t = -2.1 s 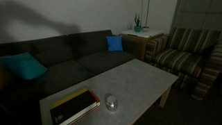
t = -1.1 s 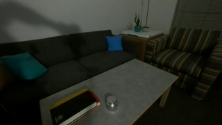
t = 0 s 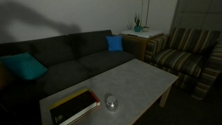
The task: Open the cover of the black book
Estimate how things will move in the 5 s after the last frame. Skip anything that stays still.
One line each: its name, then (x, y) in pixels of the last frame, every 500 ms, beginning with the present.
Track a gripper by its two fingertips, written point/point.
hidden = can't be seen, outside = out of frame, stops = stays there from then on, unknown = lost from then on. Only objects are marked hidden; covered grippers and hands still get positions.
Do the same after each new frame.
gripper: outside (91, 53)/(61, 39) (105, 75)/(74, 56) (110, 73)/(79, 61) (101, 100)/(78, 90) (101, 106)/(80, 96) (101, 106)/(80, 96) (103, 106)/(84, 96) (104, 116)/(86, 108) (104, 114)/(87, 106) (102, 112)/(87, 105)

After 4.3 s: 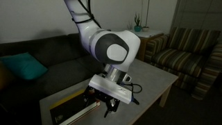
gripper: (105, 116)/(87, 107) (103, 111)/(87, 103) (101, 115)/(87, 107) (105, 112)/(92, 106) (108, 119)/(96, 112) (107, 120)/(99, 114) (103, 116)/(101, 114) (98, 112)/(98, 112) (93, 111)/(93, 111) (93, 111)/(93, 111) (91, 108)/(91, 108)

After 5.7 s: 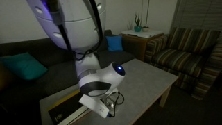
black book: (72, 108) (71, 108) (69, 107) (68, 107) (67, 107) (67, 106) (66, 106) (66, 106) (65, 104) (63, 102) (61, 100)
gripper: (89, 105)/(89, 105) (89, 101)/(88, 101) (84, 97)/(84, 97) (80, 96)/(79, 96) (77, 94)/(77, 94) (76, 91)/(76, 91) (75, 90)/(75, 90) (70, 91)/(70, 91) (65, 93)/(65, 93) (64, 91)/(64, 91) (60, 90)/(60, 90)

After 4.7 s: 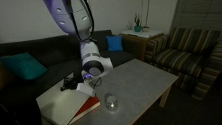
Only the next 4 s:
black book: (62, 101) (59, 100) (62, 103) (63, 101) (65, 97) (67, 96) (68, 95) (69, 94) (70, 93)
gripper: (62, 90)/(62, 90) (58, 90)/(58, 90) (65, 88)/(65, 88) (75, 87)/(75, 87) (83, 87)/(82, 87) (88, 89)/(88, 89) (86, 85)/(86, 85) (86, 80)/(86, 80) (88, 78)/(83, 80)

